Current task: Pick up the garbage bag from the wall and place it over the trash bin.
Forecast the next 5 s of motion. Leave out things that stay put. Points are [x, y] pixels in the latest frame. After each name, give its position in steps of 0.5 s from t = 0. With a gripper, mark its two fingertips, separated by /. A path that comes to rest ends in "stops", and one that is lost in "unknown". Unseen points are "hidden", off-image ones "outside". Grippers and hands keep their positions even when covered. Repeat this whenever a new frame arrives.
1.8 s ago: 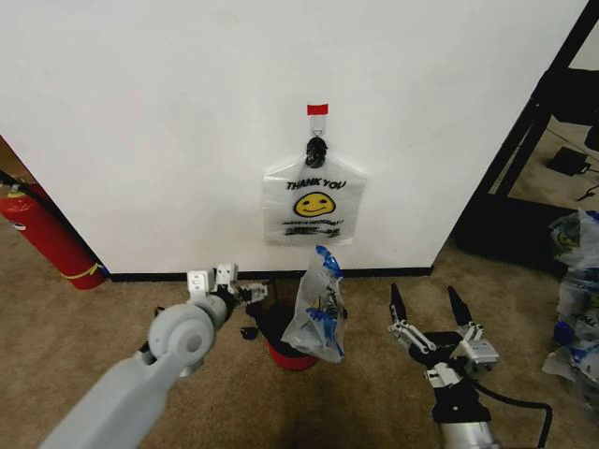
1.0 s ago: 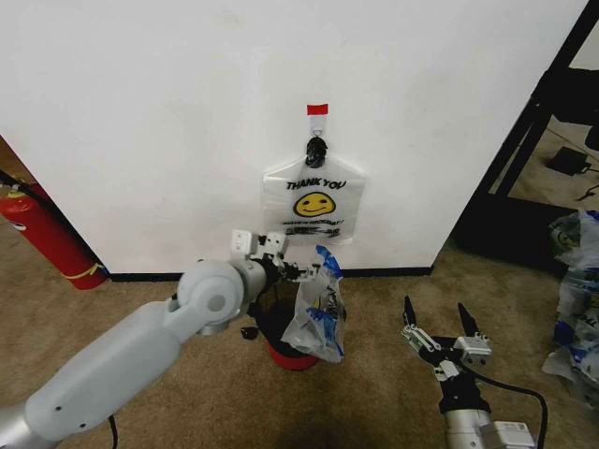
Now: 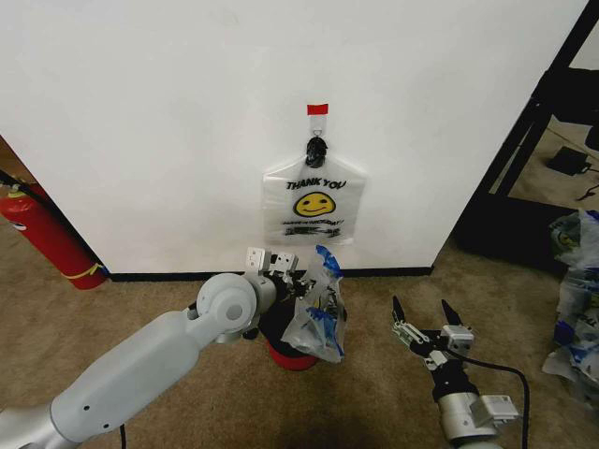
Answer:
clear plastic bag with blue handles: [317, 310] [317, 310] [317, 310] [317, 310] [317, 309] [317, 308] [319, 307] [321, 306] [324, 304] [318, 296] [313, 287]
red trash bin with black rim: [293, 326] [293, 326] [293, 326] [293, 326] [293, 326] [293, 326] [293, 325] [295, 324] [297, 323] [303, 313] [309, 304]
robot's left gripper: [304, 280]/[313, 282] [307, 283]/[307, 283] [308, 287]/[308, 287] [307, 288]/[308, 288] [307, 290]/[308, 290] [306, 293]/[306, 293] [306, 292]/[307, 292] [306, 292]/[306, 292] [299, 293]/[299, 293] [289, 282]/[289, 282] [270, 264]/[270, 264]
robot's right gripper: [440, 300]/[398, 298] [405, 283]/[369, 285] [387, 282]/[356, 289] [361, 289]/[330, 294] [352, 290]/[322, 295] [351, 295]/[322, 299] [344, 295]/[320, 299] [335, 300]/[327, 301] [334, 300]/[334, 300] [341, 295]/[341, 295] [346, 285]/[345, 285]

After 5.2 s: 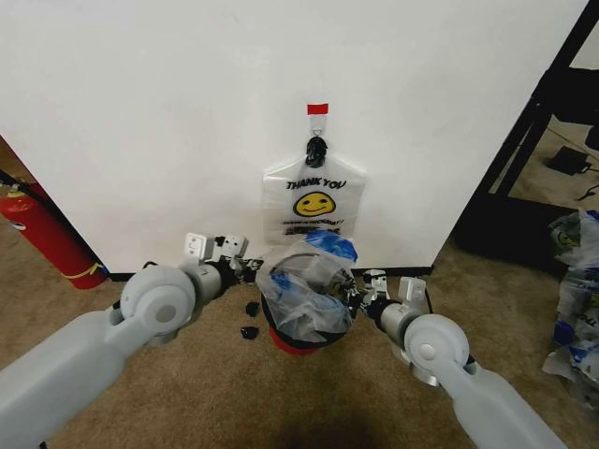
clear plastic bag with blue handles: [307, 286] [303, 287] [303, 291] [302, 293] [301, 295] [299, 294] [300, 295] [298, 297] [294, 301] [298, 298] [304, 292]
red trash bin with black rim: [305, 304] [306, 305] [303, 307] [303, 309] [302, 311] [301, 310] [302, 312] [301, 315] [296, 320] [302, 310] [308, 298]
robot's left gripper: [261, 262]/[261, 262] [245, 276]/[245, 276] [249, 268]/[263, 274] [261, 238]/[293, 256] [291, 236]/[321, 251] [290, 239]/[316, 252] [302, 244]/[312, 249] [305, 243]/[305, 243] [285, 244]/[285, 245] [265, 257]/[265, 257] [253, 261]/[253, 261]
robot's right gripper: [344, 285]/[344, 285] [344, 285]/[343, 285] [342, 287]/[342, 287] [342, 288]/[342, 288] [342, 290]/[342, 289] [341, 288]/[340, 288] [341, 289]/[340, 289] [340, 292]/[339, 292] [332, 295]/[332, 295] [341, 278]/[341, 278] [349, 267]/[349, 267]

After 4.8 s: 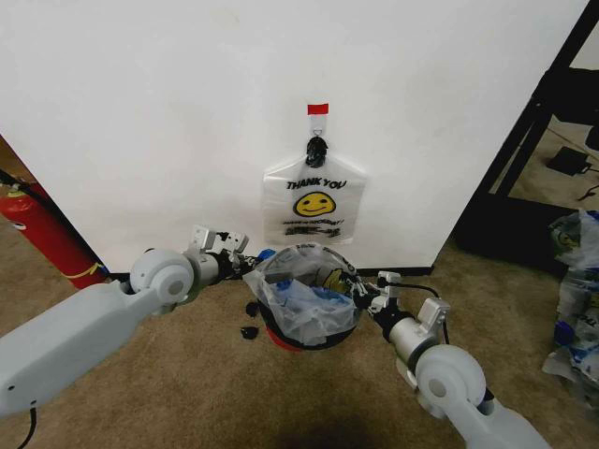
clear plastic bag with blue handles: [303, 293] [304, 290] [307, 292] [310, 295] [312, 296] [313, 293] [314, 291] [315, 288] [319, 292] [318, 294] [325, 294]
red trash bin with black rim: [308, 298] [309, 297] [311, 299] [312, 301] [313, 303] [312, 300] [314, 299] [316, 295] [322, 294] [322, 294] [329, 293]
robot's left gripper: [258, 260]/[259, 260] [248, 268]/[248, 268] [220, 247]/[236, 250] [275, 240]/[308, 258] [288, 272]/[312, 289] [291, 286]/[301, 293] [290, 288]/[290, 288] [290, 310]/[290, 311] [288, 333]/[288, 333] [284, 353]/[284, 353] [267, 344]/[277, 353]
robot's right gripper: [348, 270]/[347, 270] [351, 270]/[350, 270] [350, 271]/[349, 271] [351, 276]/[351, 276] [351, 277]/[351, 277] [350, 274]/[350, 274] [351, 274]/[351, 273] [357, 274]/[357, 274] [364, 275]/[363, 274] [362, 272]/[362, 271] [370, 272]/[369, 272]

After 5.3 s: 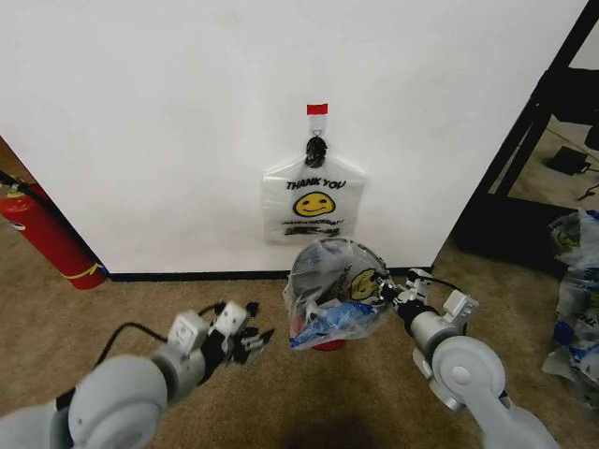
clear plastic bag with blue handles: [333, 293] [326, 296] [323, 298] [322, 298] [322, 297] stops
red trash bin with black rim: [337, 293] [328, 296] [324, 297] stops
robot's left gripper: [251, 314]/[272, 330] [296, 284]/[332, 311] [308, 301]/[340, 326] [317, 305]/[339, 321] [324, 313]/[328, 316] [326, 306]/[327, 306] [331, 316]/[331, 316] [316, 305]/[332, 317] [306, 299]/[338, 322] [317, 306]/[333, 317] [327, 314]/[327, 314]
robot's right gripper: [379, 273]/[378, 273] [362, 273]/[361, 273] stops

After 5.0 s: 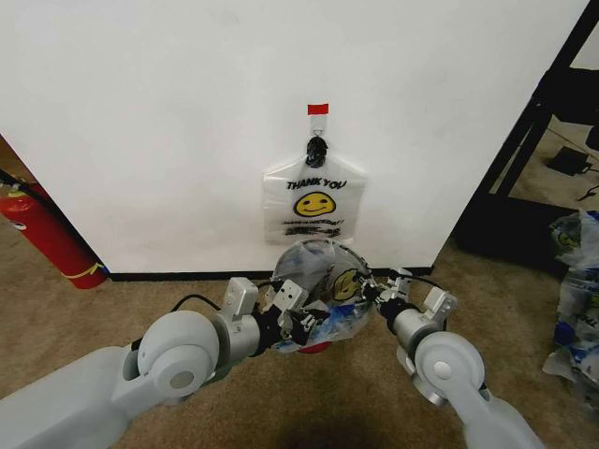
robot's left gripper: [327, 314]/[327, 314] [339, 344]/[339, 344] [341, 349]/[341, 349] [329, 350]/[329, 350] [302, 342]/[310, 347] [286, 348]/[314, 364] [287, 347]/[322, 356] [296, 339]/[322, 343] [307, 339]/[314, 340] [311, 349]/[312, 349] [308, 347]/[308, 347]

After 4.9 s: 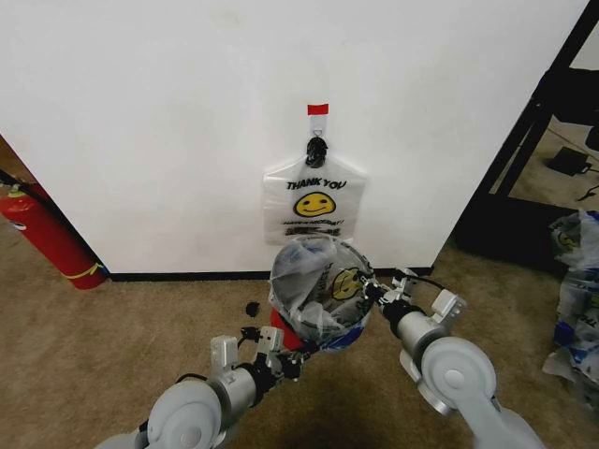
clear plastic bag with blue handles: [320, 292] [317, 294] [322, 297] [328, 300] [326, 299] [327, 299] [329, 299] [324, 301] [321, 304] stops
robot's left gripper: [312, 348]/[312, 348] [300, 349]/[300, 349] [290, 350]/[304, 355] [263, 304]/[298, 312] [305, 270]/[324, 279] [319, 281]/[319, 281] [334, 292]/[334, 293] [333, 294]/[333, 295] [326, 303]/[326, 303] [324, 304]/[324, 304] [320, 299]/[320, 299]

